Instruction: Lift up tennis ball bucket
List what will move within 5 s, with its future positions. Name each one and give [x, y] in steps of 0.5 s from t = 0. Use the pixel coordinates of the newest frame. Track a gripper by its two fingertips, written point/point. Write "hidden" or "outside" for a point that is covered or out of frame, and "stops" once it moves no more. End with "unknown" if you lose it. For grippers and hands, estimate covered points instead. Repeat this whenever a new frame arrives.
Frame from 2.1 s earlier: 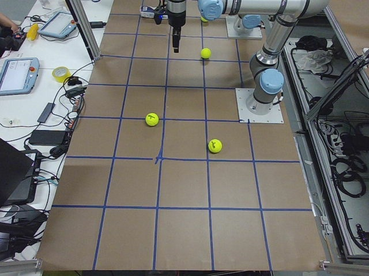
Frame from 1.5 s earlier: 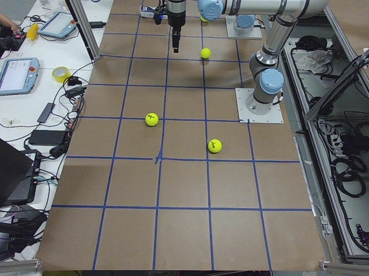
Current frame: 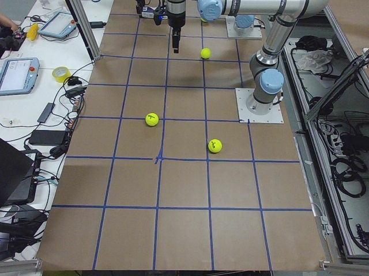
white tennis ball can: [153, 13] [152, 10] [151, 15] [151, 36] [152, 47] [153, 54] [155, 62] stops
robot's left gripper: [177, 54]/[178, 42] [177, 53]/[178, 42] [176, 53]/[177, 42] [176, 54]/[177, 42] [176, 54]/[177, 42] [176, 54]/[177, 42] [176, 54]/[177, 42] [176, 54]/[177, 42] [174, 54]/[175, 42] [163, 65]/[164, 52] [157, 75]/[157, 61]
robot's right gripper: [141, 19]/[144, 12] [141, 14]/[143, 9] [140, 22]/[137, 15] [148, 49]/[139, 43] [158, 69]/[147, 66] [162, 74]/[151, 72] [164, 73]/[150, 70] [155, 49]/[142, 45] [152, 21]/[141, 15] [162, 5]/outside outside

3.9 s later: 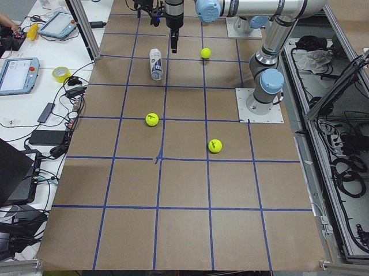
white tennis ball can: [156, 64] [156, 64] [156, 64] [156, 64] [156, 64] [156, 64] [154, 63] [151, 61] [144, 60] [138, 59] [142, 59]
robot's left gripper: [175, 53]/[176, 41] [167, 61]/[168, 49] [158, 73]/[158, 60] [154, 77]/[154, 63] [154, 80]/[153, 66] [155, 78]/[153, 65] [155, 75]/[153, 64] [149, 65]/[148, 64] [137, 56]/[137, 55] [135, 52]/[135, 52] [141, 50]/[141, 50]
robot's right gripper: [151, 27]/[139, 21] [161, 8]/[152, 1] outside outside outside outside stops

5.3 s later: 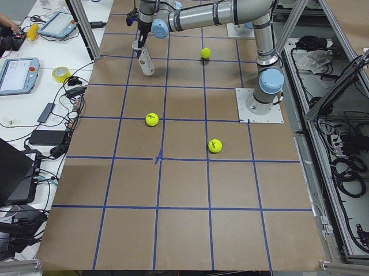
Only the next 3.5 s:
robot's left gripper: [142, 49]/[142, 48] [142, 48]/[142, 47] [142, 49]/[142, 49] [142, 50]/[143, 47] [142, 45]/[146, 36] [148, 34]/[152, 25] [154, 42]/[155, 33] [160, 54]/[159, 43]

